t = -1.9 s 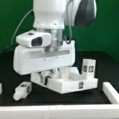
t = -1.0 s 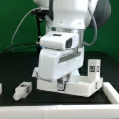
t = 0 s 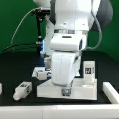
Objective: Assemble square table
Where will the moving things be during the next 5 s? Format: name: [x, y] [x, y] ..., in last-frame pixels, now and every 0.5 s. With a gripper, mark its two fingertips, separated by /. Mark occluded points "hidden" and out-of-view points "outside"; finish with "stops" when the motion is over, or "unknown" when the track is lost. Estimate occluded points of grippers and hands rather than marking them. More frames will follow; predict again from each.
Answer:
white square tabletop: [68, 87] [78, 91] [85, 92] [84, 93] stops
gripper: [67, 93]/[67, 93] [80, 100]/[80, 99] [88, 101]/[88, 100] [87, 103]/[86, 99] [80, 90]/[81, 84] [69, 87]/[78, 81] [45, 77]/[63, 73] [28, 59]/[48, 56] [27, 59]/[47, 56] [22, 67]/[41, 64] [23, 69]/[41, 67]

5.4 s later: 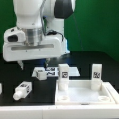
white table leg: [40, 74] [40, 74] [40, 74] [38, 74] [34, 74] [31, 74] [31, 74] [31, 74] [31, 74] [31, 71] [31, 64]
gripper: [25, 69]/[43, 67] [32, 74]/[49, 72] [33, 76]/[47, 75] [36, 76]/[43, 75] [27, 75]/[34, 75] [24, 75]/[36, 75] [21, 71]/[36, 71] [21, 72]/[36, 73] [25, 74]/[39, 75] [28, 74]/[35, 75] [25, 63]/[32, 62]

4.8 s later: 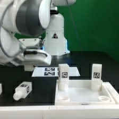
white table leg: [31, 66] [32, 59] [35, 55] [42, 55] [51, 56] [76, 62] [91, 69] [94, 74] [99, 77] [104, 81] [105, 84]
gripper: [28, 66]/[34, 66] [25, 64]/[32, 64] [29, 54]/[38, 53] [32, 54]/[41, 54] [50, 52]/[60, 52] [74, 58]/[84, 57] [80, 61]/[91, 61] [90, 72]/[101, 71] [97, 74]/[108, 73] [99, 78]/[110, 78] [101, 80]/[112, 79]

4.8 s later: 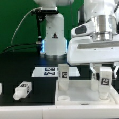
white square tabletop: [83, 93] [82, 94] [83, 94] [83, 94] [83, 94] [81, 93] [81, 94] [81, 94] stops
white table leg: [105, 82] [105, 86] [106, 87] [106, 87] [106, 87] [102, 86] [102, 86] [102, 87] [104, 88] stops
gripper: [100, 79]/[111, 79] [100, 84]/[110, 83] [101, 84]/[112, 84] [96, 82]/[118, 82] [89, 82]/[114, 82] [92, 82]/[108, 82] [95, 82]/[105, 83] [97, 82]/[103, 86] [99, 83]/[101, 87] [100, 79]/[118, 86] [95, 80]/outside

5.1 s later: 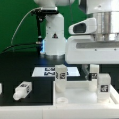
white square tabletop: [81, 95] [81, 95] [84, 95] [85, 95] stops
white table leg: [104, 88] [102, 88] [105, 88] [107, 88] [108, 89] stops
gripper: [92, 80]/[118, 81] [94, 81]/[111, 81] [96, 80]/[107, 82] [99, 79]/[105, 82] [101, 77]/[105, 83] [98, 76]/[118, 82] [99, 80]/outside [103, 82]/outside [104, 82]/[113, 85] [108, 82]/[110, 86] [105, 81]/[112, 88]

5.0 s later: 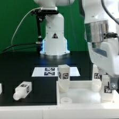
gripper: [105, 81]/[112, 88] [98, 83]/[117, 87] [98, 83]/outside [101, 83]/[111, 85] [105, 82]/[107, 86] [102, 81]/[111, 87] [96, 82]/[118, 86] [99, 83]/[118, 85] [104, 82]/[112, 85] [110, 83]/[111, 86] [106, 83]/[116, 88]

